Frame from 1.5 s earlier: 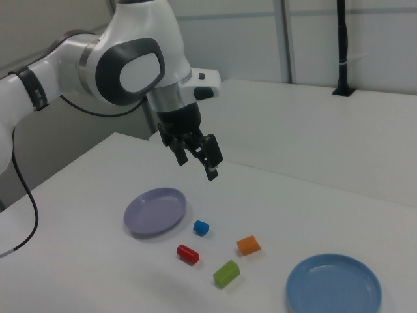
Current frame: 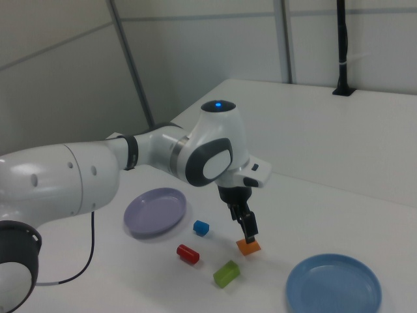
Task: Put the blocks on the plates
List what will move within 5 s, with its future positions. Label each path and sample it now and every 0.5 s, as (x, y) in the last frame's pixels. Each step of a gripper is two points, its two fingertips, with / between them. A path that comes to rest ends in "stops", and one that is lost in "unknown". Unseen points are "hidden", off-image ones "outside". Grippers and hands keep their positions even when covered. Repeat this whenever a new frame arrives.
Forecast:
orange block: (248, 245) (249, 247) (250, 248) (256, 246) (280, 228) (297, 250) (314, 271) (327, 288) stops
green block: (227, 274) (227, 274) (227, 274) (227, 274) (227, 274) (227, 274) (227, 274) (227, 274) (227, 274) (234, 274) (265, 275)
gripper: (250, 241)/(237, 220) (253, 252)/(241, 232) (253, 255)/(244, 241) (251, 256)/(247, 248) (284, 234)/(278, 226) (319, 273)/(312, 263) (321, 283)/(309, 266) (306, 277)/(282, 255) (239, 265)/(215, 249) (234, 281)/(219, 271) (255, 267)/(246, 261)

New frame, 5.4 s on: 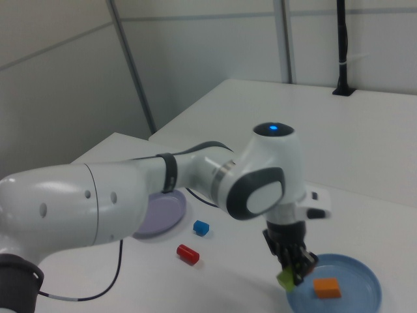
green block: (291, 276) (309, 291) (311, 291) (312, 294) stops
blue cube: (201, 228) (201, 228) (201, 228) (201, 228) (201, 228) (201, 228) (201, 225) (199, 215) (191, 211) (177, 215) (166, 218)
gripper: (298, 281)/(288, 273) (318, 297)/(308, 288) (321, 288)/(299, 270) (298, 264)/(271, 243) (230, 226)/(207, 213) (215, 228)/(191, 220) (214, 233)/(197, 226) (210, 225)/(200, 222) (188, 210)/(178, 207) (164, 209)/(154, 207) (165, 209)/(143, 203)

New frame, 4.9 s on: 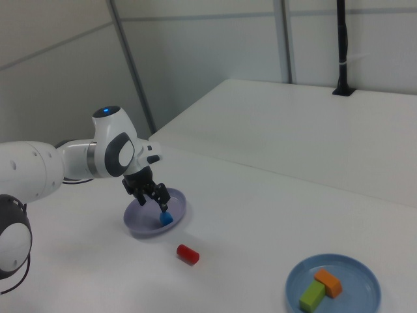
red cylinder: (188, 254) (188, 254) (188, 254) (188, 254) (189, 254) (188, 249) (165, 213) (161, 200) (171, 207) stops
gripper: (165, 210)/(145, 204) (192, 213)/(171, 205) (205, 241)/(179, 236) (202, 253)/(175, 248) (199, 260)/(178, 255) (198, 260)/(179, 256) (180, 214)/(162, 211) (164, 210)/(148, 208) (172, 203)/(150, 199) (181, 195)/(160, 191) (182, 192)/(160, 185)

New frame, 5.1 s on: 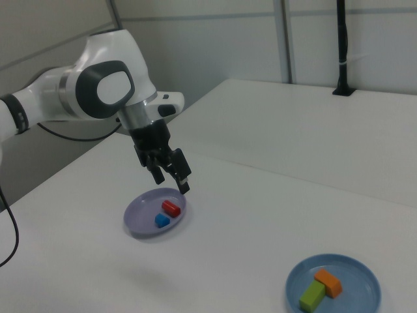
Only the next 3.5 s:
gripper: (185, 191)/(162, 183) (189, 195)/(165, 181) (198, 200)/(173, 186) (201, 201)/(176, 186) (204, 199)/(175, 187) (210, 183)/(180, 173) (211, 179)/(181, 168) (211, 180)/(181, 169)

